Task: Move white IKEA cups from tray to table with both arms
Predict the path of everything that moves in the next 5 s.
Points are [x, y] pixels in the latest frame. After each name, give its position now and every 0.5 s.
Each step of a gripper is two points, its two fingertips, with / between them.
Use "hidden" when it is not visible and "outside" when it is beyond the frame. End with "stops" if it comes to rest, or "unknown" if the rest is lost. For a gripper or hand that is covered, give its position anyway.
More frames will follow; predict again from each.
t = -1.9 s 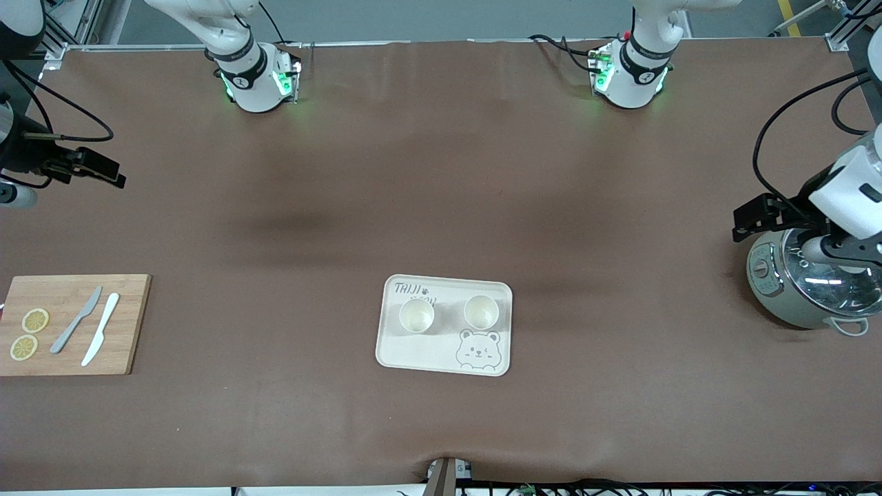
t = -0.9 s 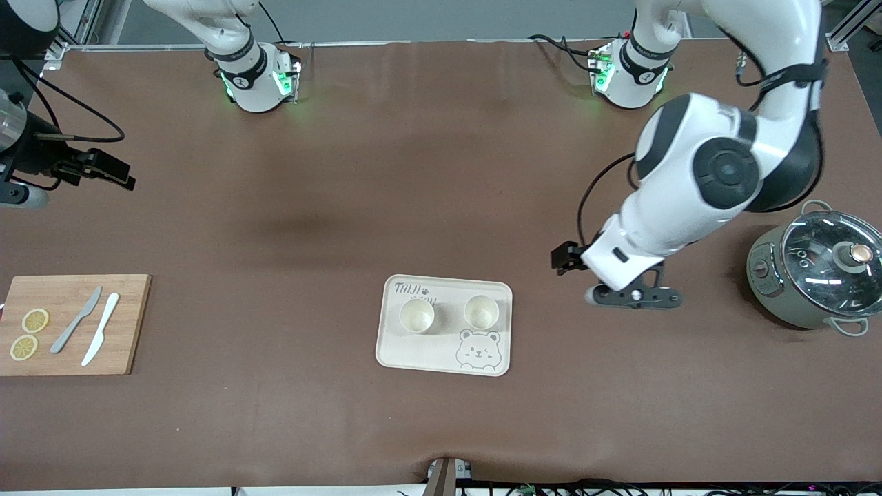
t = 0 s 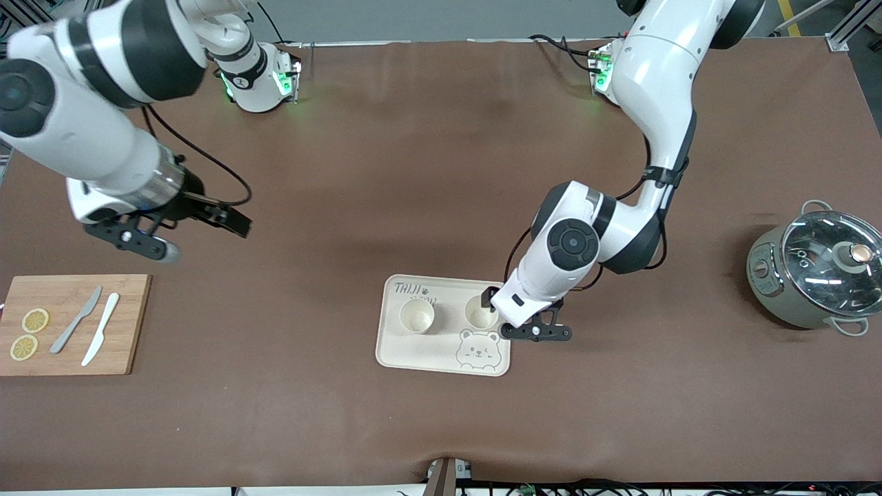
white cup: [416, 316] [416, 316] [416, 316] [416, 316] [416, 316] [416, 316] [416, 316] [416, 316] [416, 316] [416, 316] [394, 314]
white cup: [481, 311] [481, 311] [481, 311] [481, 311] [481, 311] [481, 311] [508, 314] [612, 303] [646, 280] [632, 284] [623, 292]
robot's left gripper: [492, 309]/[533, 311] [480, 317]/[519, 320] [477, 315]/[516, 318] [478, 314]/[516, 317] [478, 314]/[516, 316] [489, 316]/[500, 316] [521, 316]/[522, 316] [640, 312]/[641, 312] [660, 278]/[662, 278] [649, 285]/[650, 284] [630, 291]/[632, 291]
robot's right gripper: [202, 215]/[246, 232] [272, 266]/[312, 281] [339, 281]/[377, 297] [358, 291]/[394, 306] [370, 294]/[405, 307] [375, 297]/[410, 310] [380, 297]/[414, 309] [384, 297]/[418, 309] [387, 298]/[420, 310] [388, 300]/[418, 311] [401, 307]/[405, 308]

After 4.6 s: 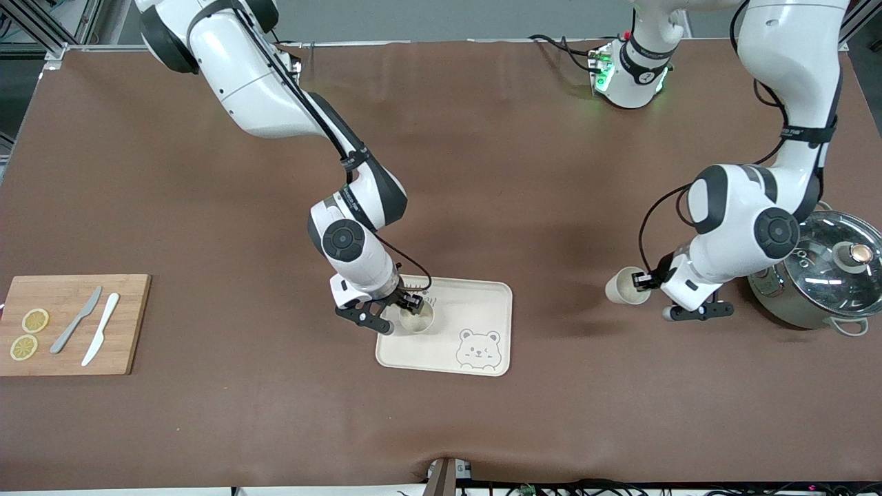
white cup: [416, 316] [388, 314] [359, 312] [329, 310] [271, 303] [212, 297] [185, 294] [196, 295] [205, 296] stops
white cup: [627, 287] [622, 293] [618, 300] [613, 306] stops
robot's left gripper: [639, 288]/[641, 288] [628, 293]/[629, 293] [621, 307]/[623, 306] [624, 308]/[625, 308] [625, 311]/[626, 311] [624, 312]/[625, 312] [615, 310]/[633, 309] [612, 313]/[648, 311] [627, 315]/[667, 315] [632, 318]/[679, 318] [572, 307]/[618, 309]
robot's right gripper: [391, 302]/[415, 310] [402, 307]/[404, 308] [395, 313]/[396, 314] [316, 308]/[317, 308] [214, 296]/[216, 296] [166, 297]/[167, 297] [172, 297]/[173, 297] [186, 298]/[187, 297] [193, 301]/[194, 301] [196, 302]/[197, 302] [182, 304]/[203, 302]

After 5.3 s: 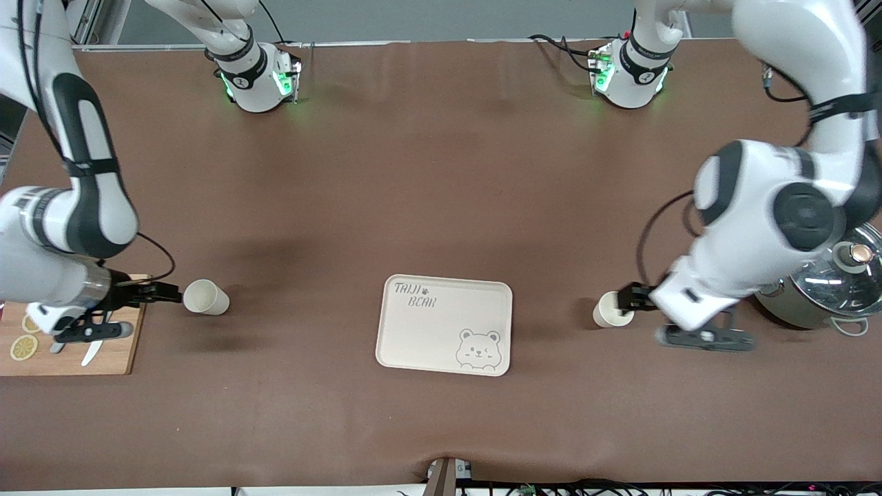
robot's left gripper: [622, 312]/[671, 316] [695, 307]/[745, 309] [711, 259]/[767, 262] [700, 234]/[757, 240] [692, 223]/[749, 230] [691, 237]/[748, 244] [692, 243]/[750, 249] [693, 246]/[750, 253] [693, 250]/[750, 256] stops
robot's right gripper: [142, 303]/[179, 299] [87, 282]/[131, 276] [38, 238]/[91, 235] [27, 236]/[82, 234] [9, 234]/[67, 232] [2, 234]/[62, 232] stops

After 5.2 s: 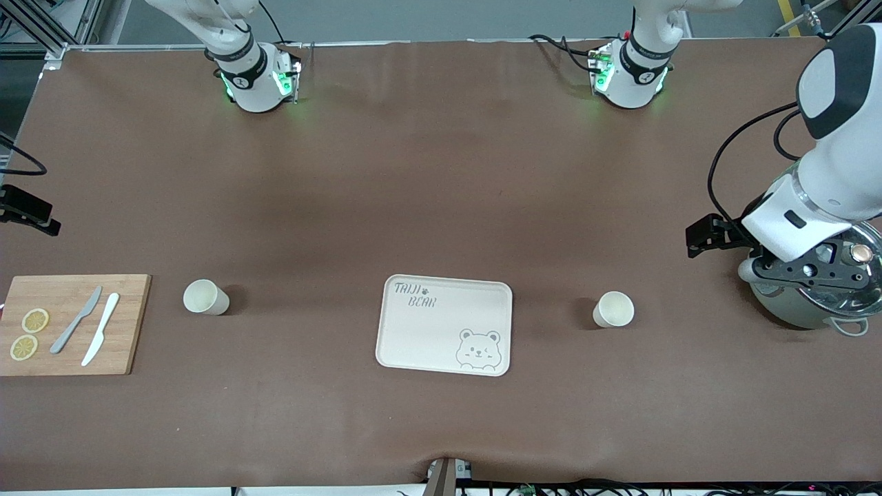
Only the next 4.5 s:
robot's left gripper: [691, 254]/[748, 260] [691, 254]/[747, 261] [689, 256]/[746, 263] [678, 256]/[734, 263] [655, 252]/[712, 260] [663, 254]/[720, 261] [662, 257]/[715, 263] [682, 262]/[737, 266] stops

